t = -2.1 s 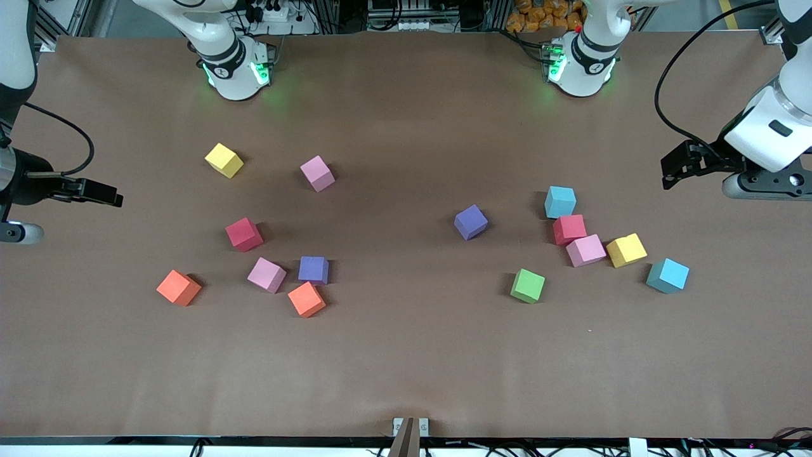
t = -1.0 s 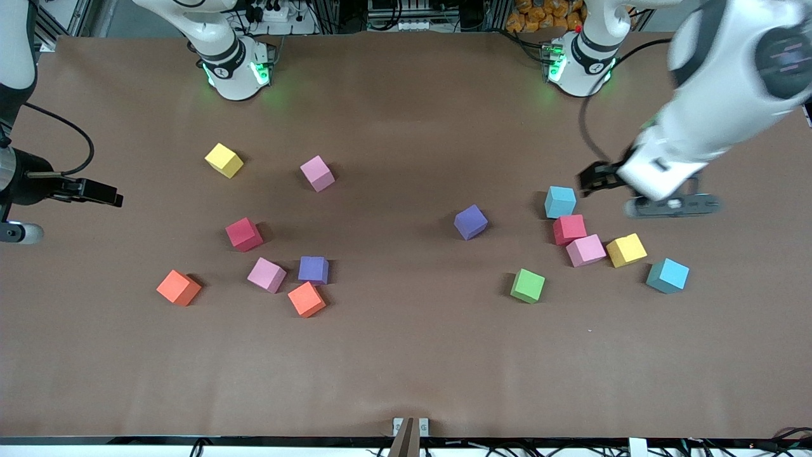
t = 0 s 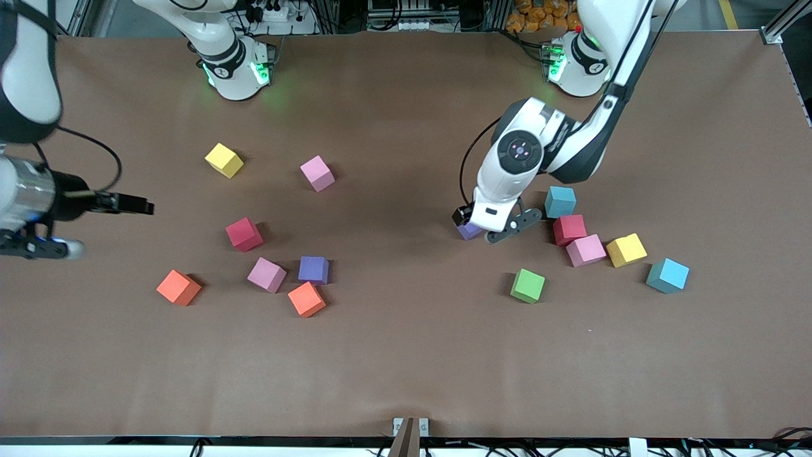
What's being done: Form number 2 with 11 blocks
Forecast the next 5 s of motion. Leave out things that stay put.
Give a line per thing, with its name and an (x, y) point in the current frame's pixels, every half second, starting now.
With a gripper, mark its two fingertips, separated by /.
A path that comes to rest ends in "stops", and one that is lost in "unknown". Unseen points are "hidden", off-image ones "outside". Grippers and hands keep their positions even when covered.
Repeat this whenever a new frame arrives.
purple block: (471, 222) hidden hidden hidden hidden hidden hidden hidden hidden hidden (402, 127)
red block: (244, 234) (244, 234) (244, 234) (244, 234) (244, 234) (244, 234) (244, 234) (242, 234) (239, 236) (253, 234) (284, 218)
robot's left gripper: (464, 221)/(495, 205) (459, 229)/(488, 214) (457, 229)/(486, 215) (457, 227)/(483, 214) (439, 200)/(457, 194) (410, 154)/(429, 153) (398, 122)/(416, 122) (393, 115)/(411, 114) (392, 116)/(410, 116) (393, 121)/(410, 120) (388, 123)/(412, 122)
robot's right gripper: (109, 207)/(151, 209) (168, 231)/(204, 230) (202, 241)/(235, 232) (229, 245)/(261, 232) (226, 246)/(257, 232) (226, 243)/(256, 229) (227, 242)/(256, 228) (232, 238)/(251, 229) (226, 243)/(247, 234) (240, 236)/(262, 228) (272, 221)/(293, 211)

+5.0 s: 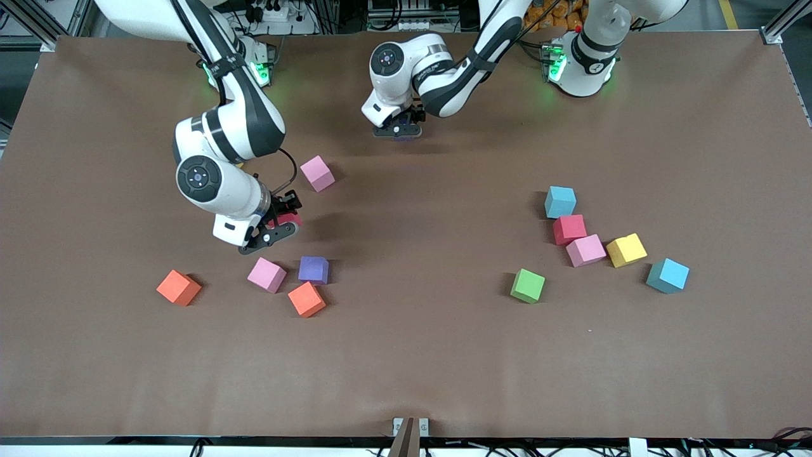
red block: (284, 218) (289, 202) hidden hidden (365, 133) (374, 127) (377, 124) stops
robot's left gripper: (389, 123)/(412, 122) (381, 122)/(412, 121) (413, 151)/(448, 149) (486, 214)/(523, 213) (513, 254)/(551, 261) (511, 267)/(547, 277) (514, 274)/(549, 283) (509, 276)/(543, 285) (510, 279)/(544, 288) (515, 284)/(538, 290) (518, 288)/(540, 293)
robot's right gripper: (272, 221)/(293, 211) (277, 204)/(300, 196) (306, 175)/(327, 164) (344, 153)/(357, 135) (360, 149)/(363, 129) (375, 133)/(373, 114) (375, 133)/(373, 115) (377, 129)/(376, 112) stops

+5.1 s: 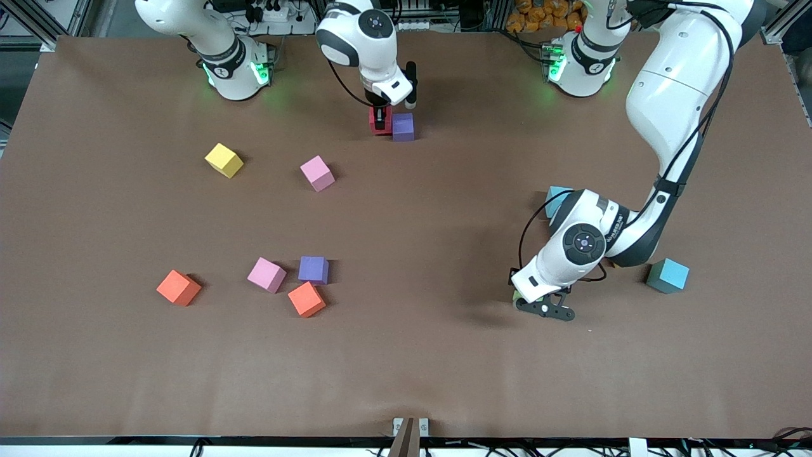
green block: (528, 286) (528, 286) (530, 286) hidden (519, 238) (503, 205) (480, 182) (457, 159) (443, 144) (439, 138) (434, 131)
robot's left gripper: (517, 288)/(540, 293) (516, 288)/(540, 292) (518, 284)/(542, 289) (519, 259)/(542, 265) (506, 229)/(529, 236) (492, 196)/(513, 204) (459, 166)/(478, 177) (439, 145)/(455, 157) (435, 127)/(448, 141) (436, 129)/(446, 143) (430, 122)/(437, 137)
robot's right gripper: (381, 128)/(381, 111) (381, 132)/(381, 115) (381, 132)/(381, 115) (379, 139)/(381, 113) (373, 132)/(376, 105) (338, 159)/(343, 128) (278, 221)/(294, 189) (233, 253)/(259, 224) (239, 278)/(262, 249) (243, 293)/(264, 263) (256, 295)/(276, 266)

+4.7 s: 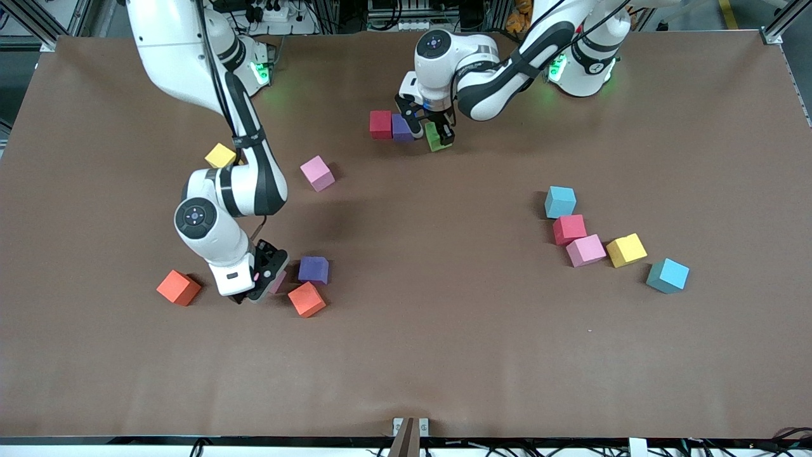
pink block: (266, 274) (266, 274) (266, 274) (266, 274) (267, 277) (267, 281) (272, 280) (302, 266) (354, 235) (409, 196) hidden
robot's left gripper: (435, 128)/(443, 142) (427, 119)/(434, 134) (424, 118)/(430, 133) (422, 120)/(428, 136) (420, 114)/(429, 139) (411, 110)/(420, 134) (420, 100)/(437, 126) (473, 139)/(505, 161) (563, 200)/(604, 207) (575, 208)/(613, 200) (565, 211)/(599, 201)
robot's right gripper: (250, 296)/(271, 266) (256, 295)/(276, 267) (255, 290)/(277, 263) (256, 285)/(278, 260) (263, 289)/(277, 271) (265, 290)/(278, 272) (265, 289)/(279, 271) (292, 265)/(310, 252) (342, 236)/(363, 229) (397, 197)/(418, 195) (417, 159)/(437, 158)

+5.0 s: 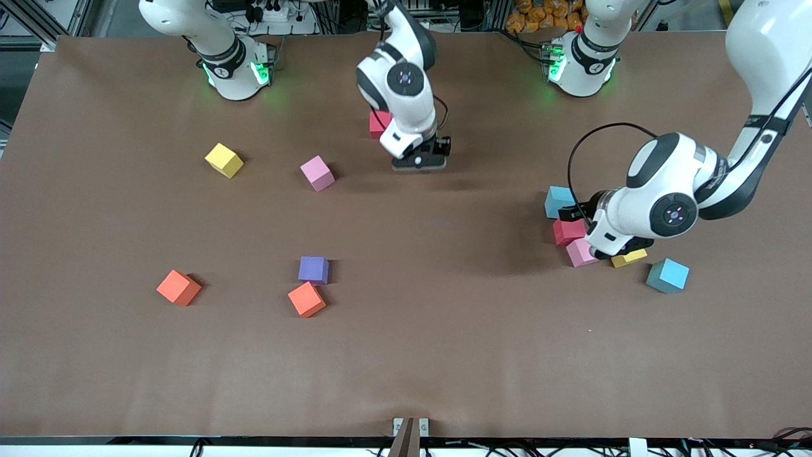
robot's left gripper: (565, 211)/(600, 201) (543, 212)/(577, 205) (546, 211)/(580, 210) (547, 211)/(581, 211) (547, 210)/(580, 211) (548, 210)/(581, 210) (545, 208)/(578, 208) (545, 207)/(577, 206) (548, 206)/(568, 205) (549, 207)/(567, 206) (542, 207)/(560, 206)
robot's right gripper: (417, 160)/(437, 159) (422, 144)/(441, 144) (418, 145)/(437, 145) (417, 147)/(436, 147) (416, 150)/(435, 150) (409, 151)/(440, 151) (386, 175)/(419, 174) (330, 223)/(365, 220) (298, 257)/(332, 256) (288, 275)/(322, 275) (293, 277)/(326, 277)

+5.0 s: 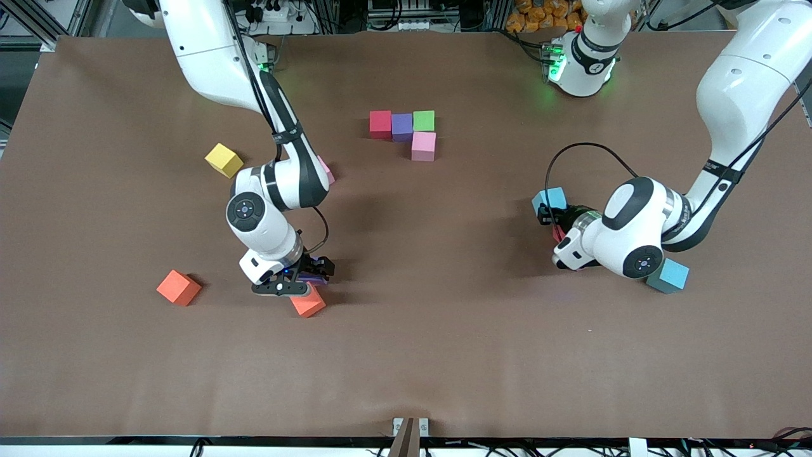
light blue block: (549, 204) (526, 204) (488, 200) (468, 195) (449, 190) (433, 187) (426, 183) (423, 179) (422, 175) stops
purple block: (313, 270) (313, 270) (313, 270) (298, 272) (282, 274) (264, 264) stops
robot's left gripper: (542, 207)/(560, 206) (521, 208)/(540, 208) (476, 201)/(495, 205) (449, 197)/(467, 203) (438, 191)/(456, 196) (421, 189)/(439, 194) (415, 184)/(433, 187) (413, 180)/(431, 183) (412, 178)/(430, 181) stops
robot's right gripper: (293, 277)/(326, 277) (295, 274)/(327, 274) (306, 272)/(325, 273) (303, 270)/(322, 270) (276, 276)/(297, 273) (253, 264)/(275, 261) stops

